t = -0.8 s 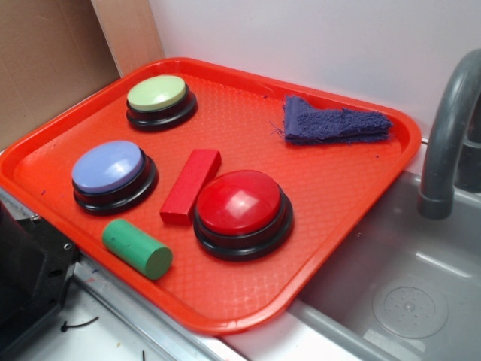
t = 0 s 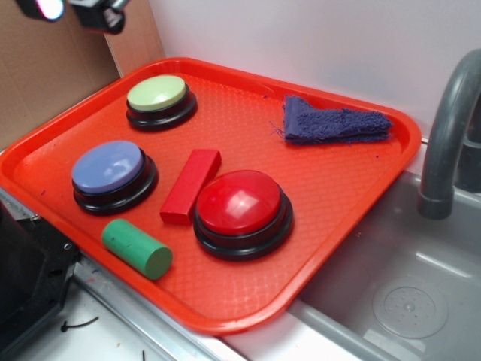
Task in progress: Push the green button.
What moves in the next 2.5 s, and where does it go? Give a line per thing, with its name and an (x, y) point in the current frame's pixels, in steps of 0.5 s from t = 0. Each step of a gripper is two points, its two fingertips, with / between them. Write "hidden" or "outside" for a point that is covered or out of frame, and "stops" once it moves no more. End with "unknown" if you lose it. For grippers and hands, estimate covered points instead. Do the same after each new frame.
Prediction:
robot's right gripper: (56, 23)/(106, 32) (130, 55)/(174, 59) (129, 85)/(172, 92) (141, 88)/(183, 99) (113, 56)/(160, 63) (93, 23)/(142, 28)

